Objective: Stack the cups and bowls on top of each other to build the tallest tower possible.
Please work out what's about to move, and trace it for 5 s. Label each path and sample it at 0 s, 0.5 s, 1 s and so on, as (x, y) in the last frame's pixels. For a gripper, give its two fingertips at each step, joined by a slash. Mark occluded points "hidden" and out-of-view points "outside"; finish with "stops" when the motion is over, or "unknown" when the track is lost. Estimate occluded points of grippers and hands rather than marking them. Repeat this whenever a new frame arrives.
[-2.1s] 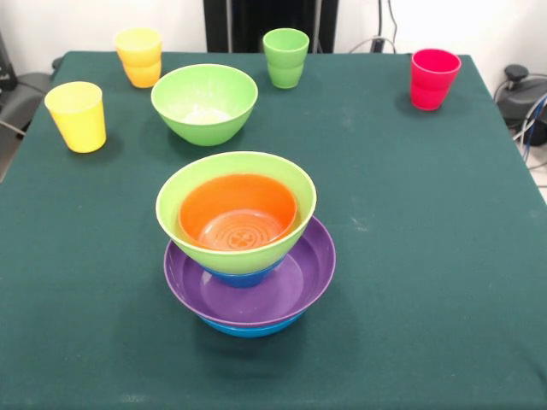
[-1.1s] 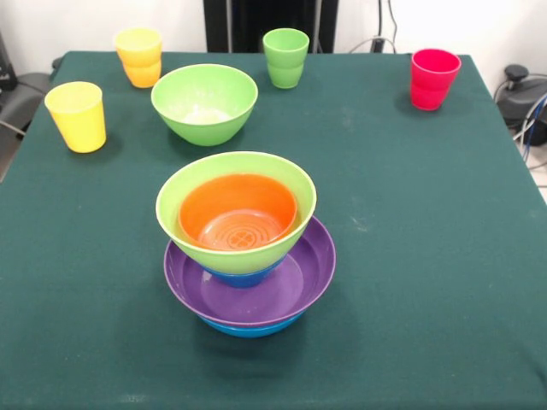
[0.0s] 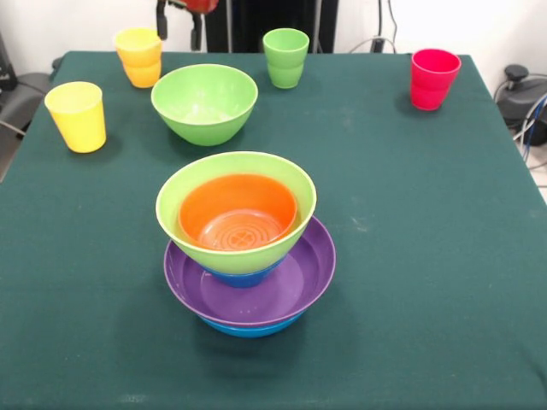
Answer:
green bowl: (204, 103) (201, 96) (199, 87) (199, 89) (198, 101) (199, 105) (201, 105) (210, 106) (221, 110) (225, 110) (241, 108)
gripper: (193, 49)/(169, 41) (194, 68)/(172, 60) (204, 74)/(182, 66) (205, 74)/(183, 67) (198, 77)/(175, 69) (197, 76)/(174, 69) (206, 80)/(182, 73) (223, 90)/(199, 84) (224, 97)/(201, 91) (216, 99)/(202, 95) (211, 103)/(204, 101)

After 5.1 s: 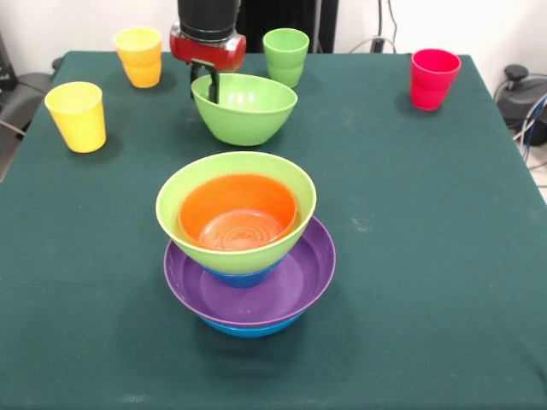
green bowl: (244, 108) (246, 108) (256, 108) (252, 114) (250, 121) (247, 124) (227, 122) (200, 118) (191, 110) (195, 85) (202, 76)
gripper: (210, 103)/(204, 101) (211, 102)/(206, 100) (216, 94)/(216, 94) (211, 101)/(211, 101) (209, 107)/(209, 107) (208, 110)/(208, 110) (183, 104)/(183, 104) (157, 97)/(157, 97) (151, 92)/(151, 92) (152, 62)/(152, 62) (158, 55)/(158, 55)

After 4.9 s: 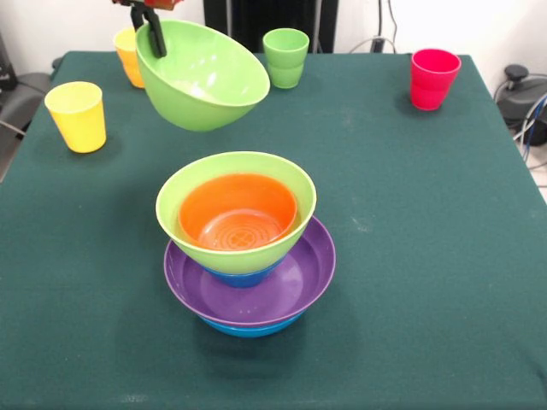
green bowl: (201, 75) (209, 79) (217, 90) (227, 97) (239, 104) (244, 114) (250, 117) (256, 111) (253, 100) (253, 99) (255, 103)
light green bowl: (236, 212) (236, 212) (236, 212) (236, 212) (236, 216) (237, 222) (238, 223) (237, 226) (234, 223) stops
orange bowl: (238, 217) (238, 217) (238, 217) (238, 217) (238, 220) (239, 225) (239, 227) (239, 229) (236, 226) stops
gripper: (156, 55)/(156, 55) (164, 58)/(164, 58) (171, 73)/(171, 73) (177, 80)/(177, 80) (184, 97)/(184, 97) (190, 112)/(190, 112) (196, 113)/(196, 113) (203, 105)/(203, 105) (200, 85)/(200, 85) (202, 77)/(202, 77) (204, 85)/(204, 85)

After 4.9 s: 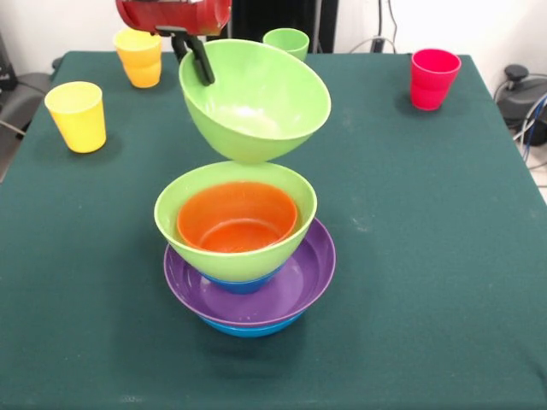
green bowl: (254, 101) (257, 113) (255, 122) (246, 123) (238, 99) (240, 97) (250, 114) (256, 122) (256, 124) (254, 129) (250, 138)
gripper: (204, 82)/(204, 82) (201, 106)/(201, 106) (200, 120)/(200, 120) (200, 110)/(200, 110) (185, 78)/(185, 78) (184, 78)/(184, 78) (199, 97)/(199, 97) (206, 107)/(206, 107) (204, 108)/(204, 108) (201, 117)/(201, 117) (195, 130)/(195, 130)

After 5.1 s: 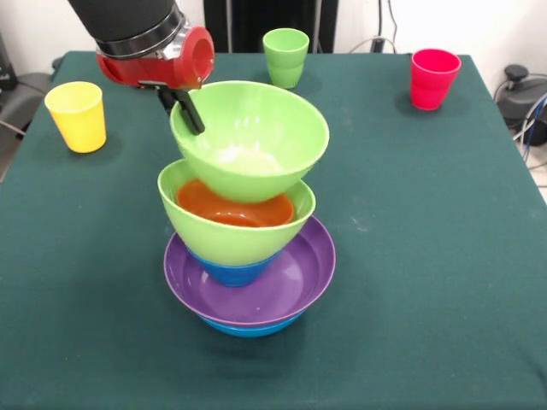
green bowl: (250, 140) (235, 141) (228, 136) (228, 136) (238, 143) (248, 157) (248, 162) (223, 185) (214, 190) stops
light green bowl: (236, 208) (224, 214) (221, 216) (220, 216) (222, 214) (232, 204) (241, 202) (222, 213) (215, 216) stops
orange bowl: (234, 213) (224, 218) (221, 220) (220, 220) (223, 218) (234, 208) (241, 206) (222, 218) (216, 221) stops
small blue bowl: (234, 250) (227, 253) (226, 254) (226, 254) (226, 252) (230, 246) (235, 243) (226, 251) (223, 253) stops
gripper: (192, 132)/(192, 132) (182, 122)/(182, 122) (175, 114)/(175, 114) (177, 115)/(177, 115) (189, 125)/(189, 125) (198, 151)/(198, 151) (187, 160)/(187, 160) (166, 170)/(166, 170) (150, 188)/(150, 188) stops

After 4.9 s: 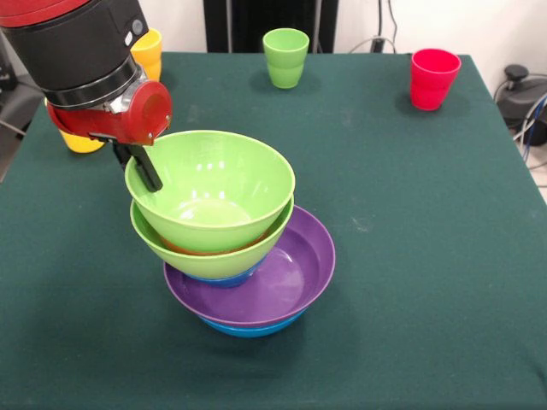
green bowl: (210, 192) (211, 192) (220, 188) stops
gripper: (150, 188)/(150, 188) (156, 190)/(145, 187) (172, 192)/(141, 186) (178, 193)/(146, 187) (178, 180)/(145, 175) (169, 175)/(136, 169) (157, 164)/(124, 159) (134, 132)/(100, 128) (134, 102)/(100, 98) (165, 91)/(130, 87) (213, 77)/(178, 75)

